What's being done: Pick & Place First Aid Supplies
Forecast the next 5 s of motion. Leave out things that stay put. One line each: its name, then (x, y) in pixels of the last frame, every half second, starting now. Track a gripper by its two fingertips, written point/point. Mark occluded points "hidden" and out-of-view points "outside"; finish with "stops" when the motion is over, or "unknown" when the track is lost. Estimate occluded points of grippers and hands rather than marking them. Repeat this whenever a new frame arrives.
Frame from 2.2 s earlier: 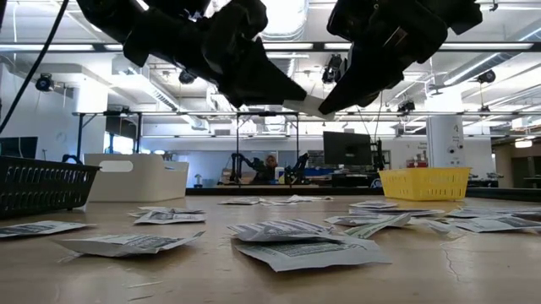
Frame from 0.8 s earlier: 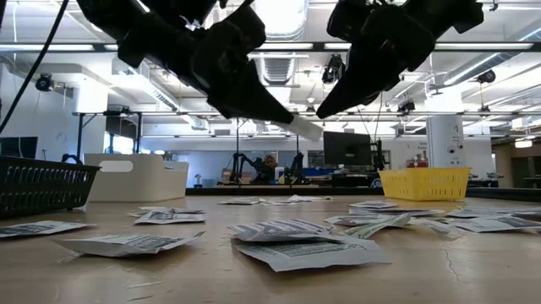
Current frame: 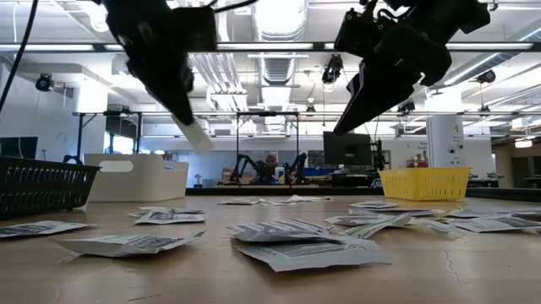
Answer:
white wrapped bandage strip: (193, 133) (123, 120) (48, 117) hidden hidden hidden hidden hidden hidden hidden hidden
robot's left gripper: (187, 120)/(187, 120) (95, 99)/(95, 99) (47, 106)/(47, 106) (28, 133)/(28, 133) (25, 138)/(25, 139) (26, 137)/(22, 140) (58, 116)/(54, 116) (146, 78)/(145, 76) (195, 91)/(194, 88) (165, 156)/(162, 154) (140, 188)/(138, 188)
robot's right gripper: (341, 131)/(338, 133) (341, 132)/(339, 133) (342, 133)/(340, 135) (352, 147)/(349, 147) (352, 147)/(350, 148) (352, 147)/(350, 148) (361, 151)/(359, 152) (370, 155)/(368, 155) (369, 155)/(368, 155) (323, 136)/(323, 136) (291, 164)/(290, 164)

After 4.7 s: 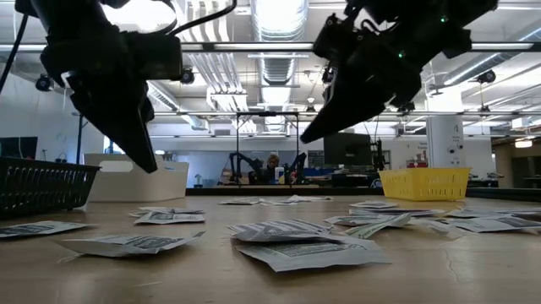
small white wipe packet with dark label: (166, 210) (166, 210) (166, 210) (175, 209) (206, 208) (232, 206) (236, 206) (238, 206) (243, 205) (247, 201) (266, 150)
white packet with black print: (169, 218) (169, 218) (169, 218) (170, 218) (173, 218) (181, 218) (187, 218) stops
thin white packet: (155, 214) (155, 214) (155, 214) (160, 214) (189, 213) (213, 213) (221, 213) (224, 213) (228, 214) (232, 214) (244, 214)
robot's left gripper: (151, 168)/(149, 166) (148, 193)/(146, 192) (159, 198)/(156, 198) (159, 208)/(159, 207) (184, 217)/(186, 216) (209, 220)/(213, 218) (214, 218)/(218, 216) (219, 215)/(224, 212) (228, 208)/(233, 204) (234, 188)/(237, 184) (238, 125)/(239, 119)
robot's right gripper: (304, 141)/(304, 141) (282, 162)/(282, 162) (278, 157)/(277, 156) (278, 157)/(277, 156) (280, 159)/(279, 158) (287, 166)/(281, 160) (291, 213)/(279, 201) (265, 211)/(256, 198) (262, 207)/(258, 200) (265, 204)/(265, 204) (278, 162)/(278, 162)

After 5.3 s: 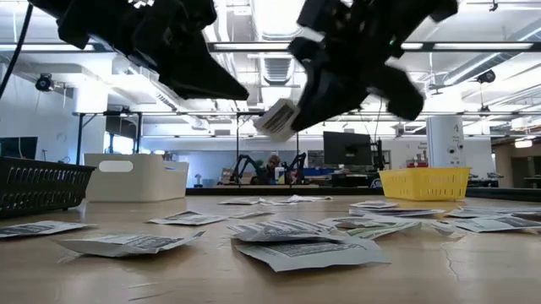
small white wipe packet with dark label: (278, 120) (299, 111) (284, 105) (269, 98) (265, 92) (263, 88) (251, 104) (217, 110) (180, 119) (152, 141) (145, 157)
robot's left gripper: (245, 98)/(245, 93) (247, 102)/(246, 99) (250, 98)/(250, 92) (254, 89)/(254, 81) (254, 89)/(255, 81) (254, 85)/(254, 85) (247, 99)/(247, 99) (210, 107)/(210, 107) (171, 107)/(171, 107) (147, 139)/(148, 139) (143, 151)/(144, 151)
robot's right gripper: (298, 126)/(298, 126) (315, 122)/(315, 122) (300, 116)/(300, 116) (281, 112)/(281, 112) (276, 103)/(276, 103) (274, 99)/(274, 99) (280, 111)/(282, 114) (307, 134)/(308, 136) (320, 132)/(320, 132) stops

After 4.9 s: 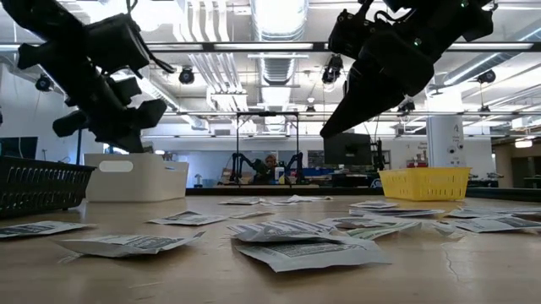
square white packet with reddish print: (396, 211) (396, 211) (396, 211) (396, 211) (396, 211) (396, 211) (396, 211) (396, 211) (378, 209) (331, 209) (321, 210)
flat white printed packet: (393, 214) (393, 214) (393, 214) (393, 214) (393, 214) (393, 214) (393, 214) (393, 214) (374, 213) (325, 212) (314, 212)
robot's left gripper: (142, 152)/(142, 152) (138, 148)/(148, 147) (162, 120)/(172, 120) (221, 111)/(228, 108) (265, 134)/(270, 133) (292, 140)/(294, 138) (315, 122)/(318, 118) (315, 144)/(318, 143) (292, 174)/(294, 175) (295, 167)/(298, 170) (297, 169)/(300, 171)
robot's right gripper: (324, 135)/(324, 135) (351, 135)/(351, 136) (383, 129)/(382, 130) (423, 144)/(419, 145) (435, 149)/(430, 149) (434, 147)/(429, 147) (434, 155)/(428, 155) (409, 175)/(405, 174) (387, 216)/(385, 214) (339, 216)/(338, 215) (319, 180)/(318, 179)

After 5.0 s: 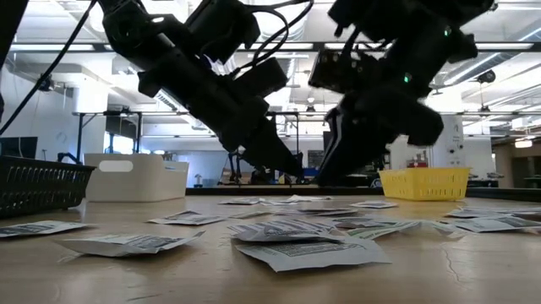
robot's left gripper: (297, 169)/(300, 171) (303, 176)/(306, 178) (306, 182)/(306, 182) (300, 204)/(300, 204) (296, 210)/(296, 210) (295, 211)/(296, 211) (298, 211)/(298, 211) (296, 212)/(296, 212) (286, 221)/(286, 221) (291, 218)/(291, 218) (297, 214)/(297, 213)
robot's right gripper: (319, 180)/(318, 179) (366, 167)/(364, 167) (388, 188)/(385, 186) (378, 181)/(375, 180) (376, 183)/(363, 175) (371, 212)/(358, 201) (360, 217)/(348, 205) (365, 216)/(355, 206) (369, 217)/(360, 209) (362, 215)/(353, 207) (354, 210)/(347, 202)

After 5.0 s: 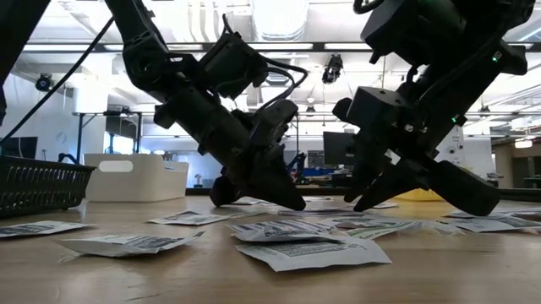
square white packet with reddish print: (322, 208) (327, 197) (337, 183) (347, 168) (361, 101) (382, 74) (394, 103) (404, 136) (410, 151) (417, 168) hidden
robot's left gripper: (296, 214)/(296, 214) (303, 208)/(303, 207) (308, 181)/(308, 181) (288, 153)/(288, 152) (284, 149)/(284, 149) stops
robot's right gripper: (355, 210)/(348, 202) (347, 205)/(344, 202) (348, 201)/(348, 201) (362, 165)/(362, 165) (375, 93)/(375, 93) (393, 73)/(393, 73) (408, 95)/(408, 95) (411, 135)/(411, 134) (418, 150)/(418, 150) (421, 164)/(421, 164) (424, 173)/(424, 172)

